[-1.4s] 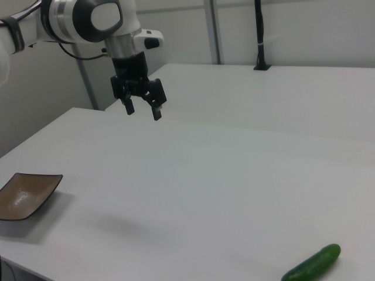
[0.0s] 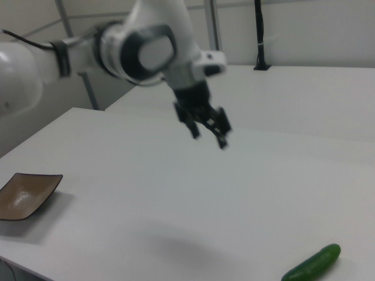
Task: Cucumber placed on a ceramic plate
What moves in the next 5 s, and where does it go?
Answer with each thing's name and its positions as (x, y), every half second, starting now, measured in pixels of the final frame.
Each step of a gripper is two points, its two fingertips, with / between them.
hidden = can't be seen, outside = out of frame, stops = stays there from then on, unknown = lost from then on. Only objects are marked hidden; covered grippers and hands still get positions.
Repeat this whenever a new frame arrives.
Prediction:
green cucumber: (312, 265) (312, 265) (312, 265) (314, 264) (316, 262) (293, 226) (263, 185) (198, 153) (141, 143) (85, 138) (45, 147)
gripper: (223, 146)/(198, 138) (281, 210)/(255, 194) (325, 260)/(295, 241) (327, 272)/(305, 259) (329, 269)/(315, 261) (324, 235)/(310, 228) (275, 187)/(263, 182) (207, 156)/(197, 151) (151, 139)/(142, 134) (92, 135)/(84, 131) (43, 145)/(34, 142)

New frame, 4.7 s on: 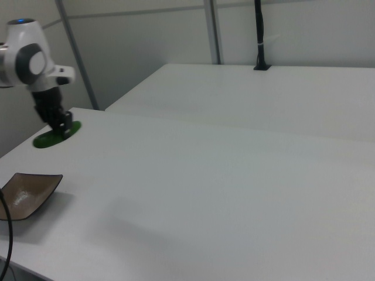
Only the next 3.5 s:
green cucumber: (57, 135) (34, 159) (17, 180) (19, 186) (22, 191) (24, 196) stops
gripper: (64, 138)/(55, 134) (32, 158)/(23, 156) (24, 182)/(15, 181) (35, 183)/(15, 181) (50, 159)/(29, 160) (106, 131)/(86, 130) (135, 126)/(115, 121) (147, 127)/(126, 119)

